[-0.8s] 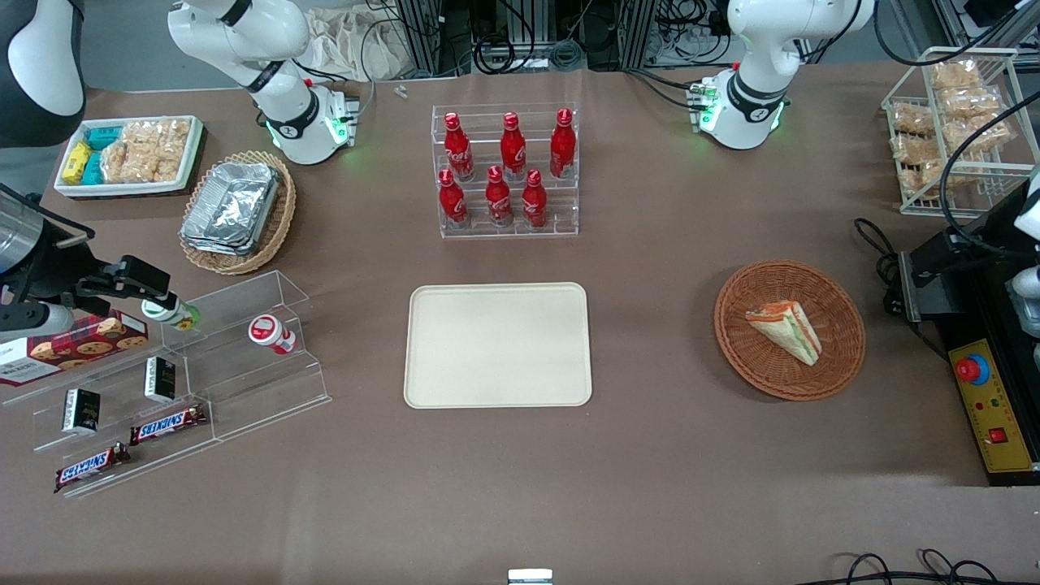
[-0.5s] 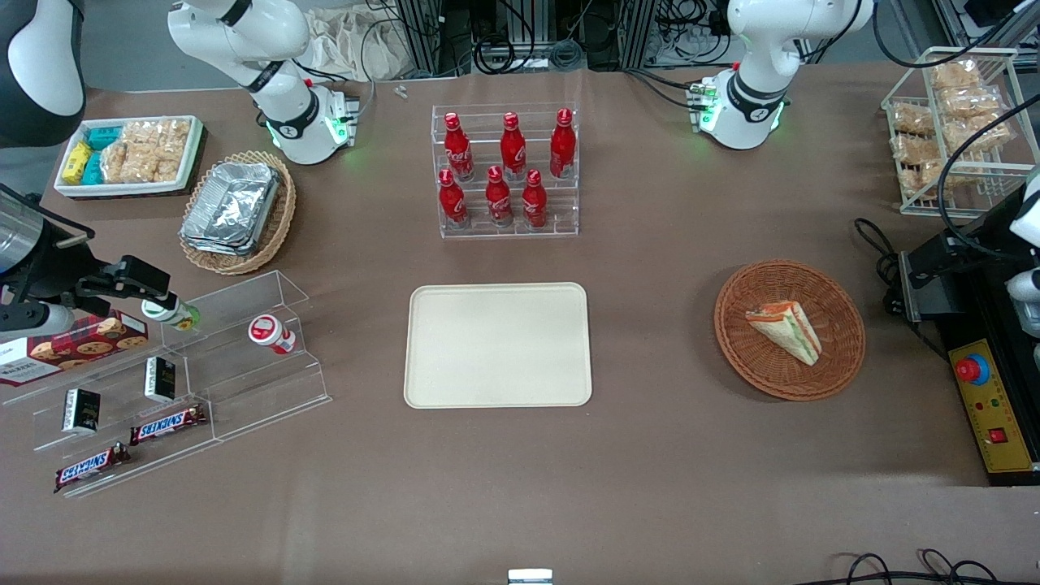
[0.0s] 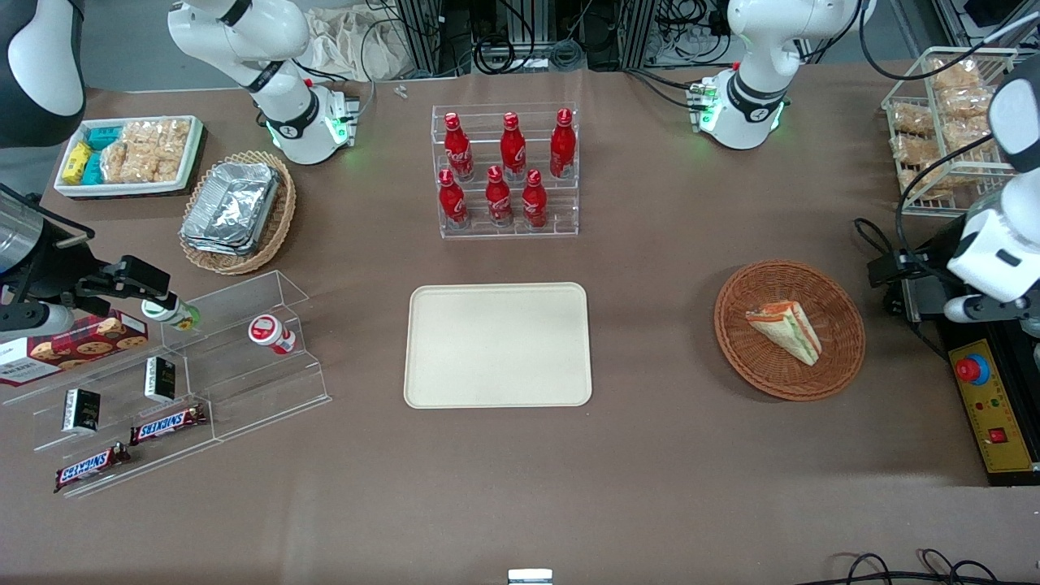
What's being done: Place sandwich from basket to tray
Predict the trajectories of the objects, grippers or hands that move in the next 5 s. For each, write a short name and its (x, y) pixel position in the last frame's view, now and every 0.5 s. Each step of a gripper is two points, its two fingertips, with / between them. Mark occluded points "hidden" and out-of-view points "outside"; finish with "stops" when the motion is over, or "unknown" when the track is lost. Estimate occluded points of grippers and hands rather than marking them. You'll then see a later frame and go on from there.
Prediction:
triangular sandwich: (786, 330) (786, 330) (786, 330) (786, 330) (786, 330) (786, 330) (791, 319) (796, 297) (729, 305) (650, 318) (572, 331)
gripper: (873, 283)/(934, 278) (834, 298)/(883, 281) (806, 316)/(839, 285) (794, 334)/(819, 300) (787, 343)/(808, 309) (782, 339)/(797, 314) (787, 325)/(792, 315) (801, 296)/(806, 288) (723, 283)/(732, 279) (603, 286)/(612, 285) (558, 316)/(565, 316)

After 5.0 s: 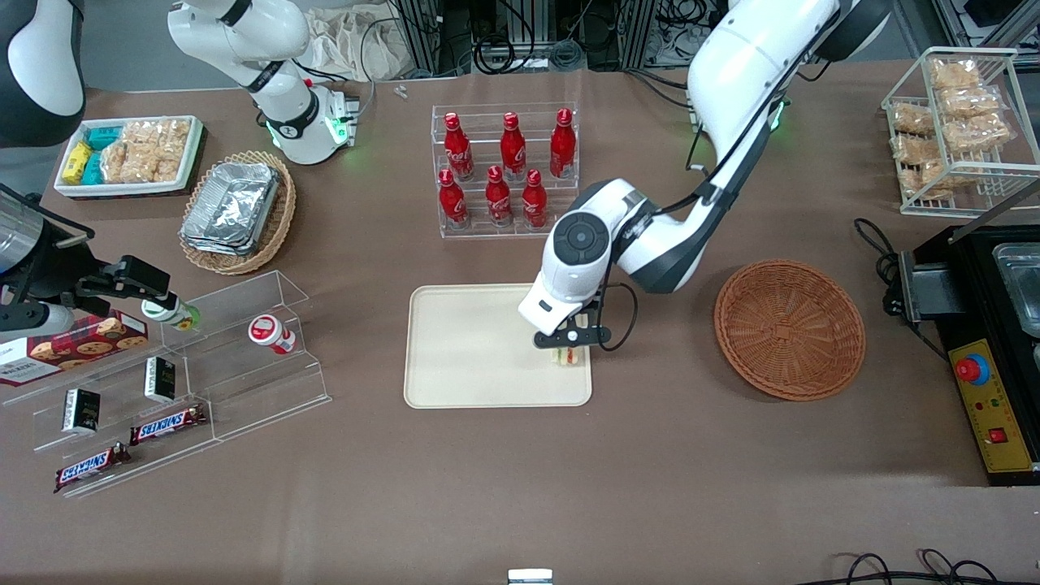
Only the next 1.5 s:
gripper: (558, 318)/(566, 317) (558, 328)/(567, 327) (554, 336)/(592, 331) (666, 313)/(723, 311)

